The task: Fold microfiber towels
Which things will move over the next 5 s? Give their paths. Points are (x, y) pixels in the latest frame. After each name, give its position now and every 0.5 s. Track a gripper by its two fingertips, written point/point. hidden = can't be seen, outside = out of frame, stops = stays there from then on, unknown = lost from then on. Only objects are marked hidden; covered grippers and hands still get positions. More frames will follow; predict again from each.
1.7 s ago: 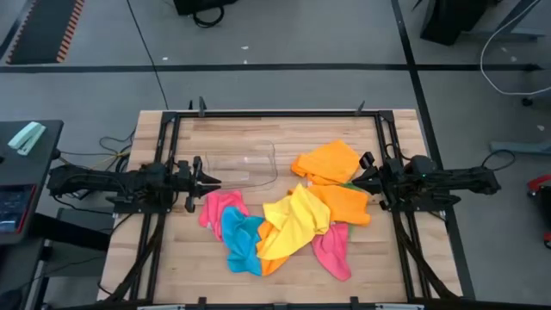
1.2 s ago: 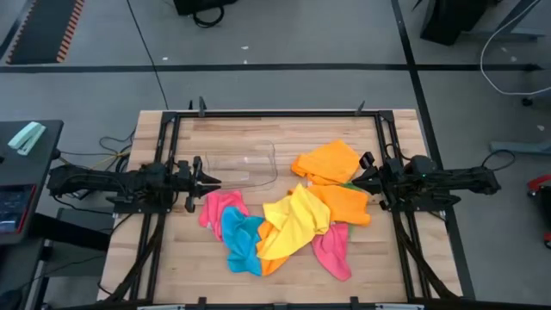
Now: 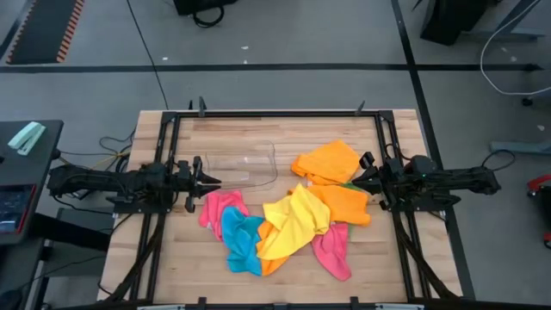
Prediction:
robot's left gripper: (222, 183)/(222, 187) (222, 181)/(221, 185) (222, 175)/(222, 179) (222, 175)/(222, 178) (217, 168)/(216, 172) (204, 171)/(203, 174) (207, 172)/(207, 173) (211, 181)/(211, 182) (223, 165)/(223, 166) (237, 170)/(237, 171) (237, 171)/(237, 171)
robot's right gripper: (351, 183)/(350, 181) (351, 183)/(350, 181) (350, 160)/(350, 158) (344, 155)/(344, 153) (338, 149)/(339, 148) (329, 152)/(330, 151) (308, 178)/(308, 176) (297, 201)/(297, 193) (296, 196)/(295, 187) (301, 200)/(300, 191) (304, 209)/(302, 204)

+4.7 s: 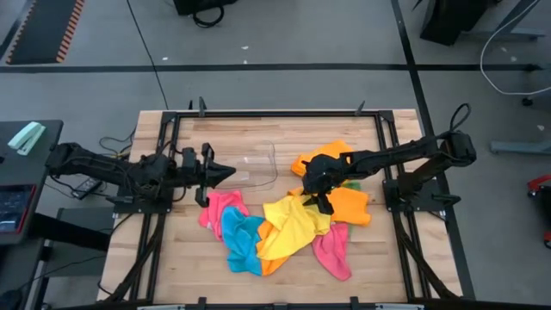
robot's left gripper: (237, 170)/(237, 171) (237, 172)/(237, 173) (248, 185)/(248, 186) (267, 212)/(267, 213) (267, 230)/(266, 236) (271, 238)/(271, 246) (270, 241)/(270, 249) (268, 236)/(268, 243) (261, 235)/(262, 242) (260, 238)/(261, 245) (257, 245)/(257, 251)
robot's right gripper: (303, 206)/(301, 198) (303, 207)/(303, 205) (306, 197)/(306, 197) (312, 192)/(312, 192) (318, 207)/(318, 207) (319, 212)/(319, 211) (321, 216)/(321, 215) stops

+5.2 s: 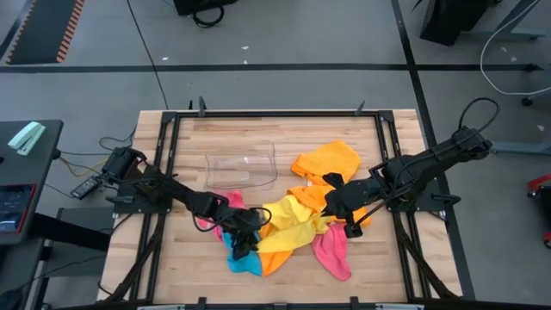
yellow towel: (292, 224) (292, 224) (292, 224) (292, 226) (293, 227) (298, 234) (300, 245) (300, 262) (296, 268) (286, 243) (280, 232)
robot's left gripper: (258, 244)/(257, 250) (258, 245)/(258, 248) (257, 251)/(257, 252) (256, 266)/(256, 267) (252, 257)/(252, 257) (253, 242)/(253, 243) (234, 262)/(234, 263) (237, 297)/(237, 297) (238, 280)/(238, 281) (229, 254)/(230, 254) (230, 252)/(230, 252)
robot's right gripper: (321, 216)/(321, 216) (321, 216)/(321, 215) (321, 216)/(321, 215) (330, 233)/(330, 232) (339, 236)/(339, 235) (343, 227)/(343, 226) (351, 227)/(351, 227) (350, 248)/(349, 247) (337, 235)/(337, 234) (305, 193)/(305, 193) (297, 191)/(295, 187)

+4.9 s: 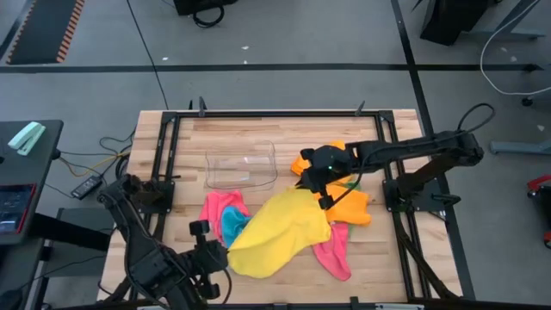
yellow towel: (280, 232) (281, 232) (280, 232) (276, 227) (270, 219) (260, 211) (254, 207) (254, 208) (260, 212) stops
orange towel: (310, 217) (310, 217) (310, 217) (310, 217) (310, 217) (303, 199) (299, 188) stops
orange towel: (327, 164) (327, 164) (327, 164) (327, 164) (327, 164) (316, 142) (310, 129) stops
pink towel: (331, 247) (331, 247) (331, 247) (331, 247) (331, 247) (327, 213) (325, 192) stops
green towel: (346, 202) (346, 202) (346, 202) (346, 202) (346, 202) (339, 174) (334, 157) stops
robot's left gripper: (228, 250)/(229, 251) (237, 251)/(237, 252) (244, 238)/(244, 239) (244, 229)/(244, 229) (229, 205)/(229, 205) (225, 193)/(225, 194) (225, 194)/(225, 195) (225, 194)/(225, 195) (241, 200)/(241, 201) stops
robot's right gripper: (296, 189)/(296, 187) (301, 192)/(299, 185) (319, 209)/(317, 202) (336, 229)/(334, 221) (334, 230)/(332, 223) (321, 193)/(321, 187) (319, 166)/(321, 160) (313, 184)/(314, 177) (308, 218)/(307, 210) (297, 222)/(295, 215) (281, 223)/(279, 216)

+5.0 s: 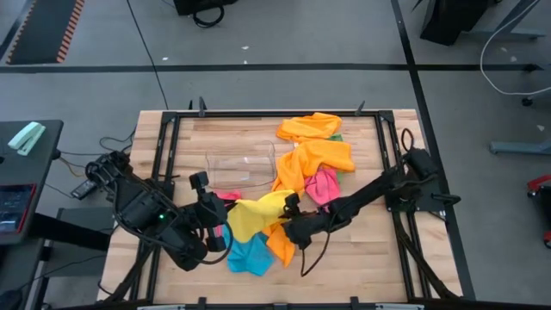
yellow towel: (258, 214) (260, 217) (262, 220) (267, 222) (274, 223) (274, 222) (272, 217) (266, 211) stops
robot's left gripper: (237, 201)/(238, 202) (236, 200)/(236, 202) (235, 200)/(236, 202) (238, 202)/(239, 204) (249, 207)/(249, 209) (250, 211)/(250, 212) (254, 215)/(255, 223) (269, 219)/(272, 229) (277, 217)/(281, 231) (286, 220)/(288, 231) (278, 220)/(280, 230)
robot's right gripper: (281, 223)/(279, 216) (283, 215)/(282, 211) (284, 215)/(283, 213) (301, 222)/(301, 220) (308, 227)/(307, 225) (308, 227)/(308, 227) (309, 212)/(309, 211) (297, 200)/(297, 200) (292, 193)/(292, 193) stops

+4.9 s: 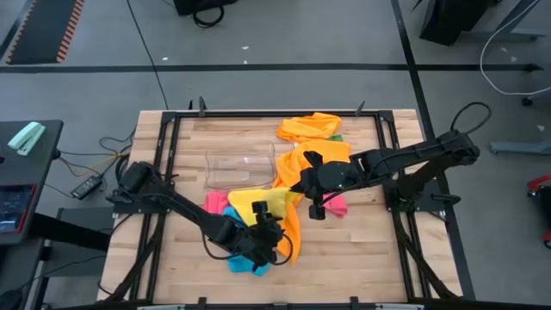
yellow towel: (263, 209) (267, 209) (272, 208) (276, 205) (278, 203) (278, 203) (278, 203) (278, 203) (279, 204) (277, 211) (275, 230)
robot's left gripper: (282, 221)/(284, 231) (264, 210)/(267, 220) (256, 204)/(259, 214) (265, 214)/(266, 225) (273, 221)/(271, 230) (273, 224)/(267, 228) (268, 218)/(262, 221) (275, 220)/(269, 223) (279, 221)/(274, 224) (271, 232)/(271, 233) (259, 255)/(258, 257)
robot's right gripper: (291, 191)/(291, 190) (297, 205)/(297, 204) (309, 199)/(309, 198) (318, 174)/(318, 173) (320, 174)/(321, 174) (319, 175)/(319, 174) (318, 175)/(318, 175) (317, 175)/(318, 175) (316, 176)/(316, 175) (319, 190)/(319, 190) (325, 221)/(325, 221)

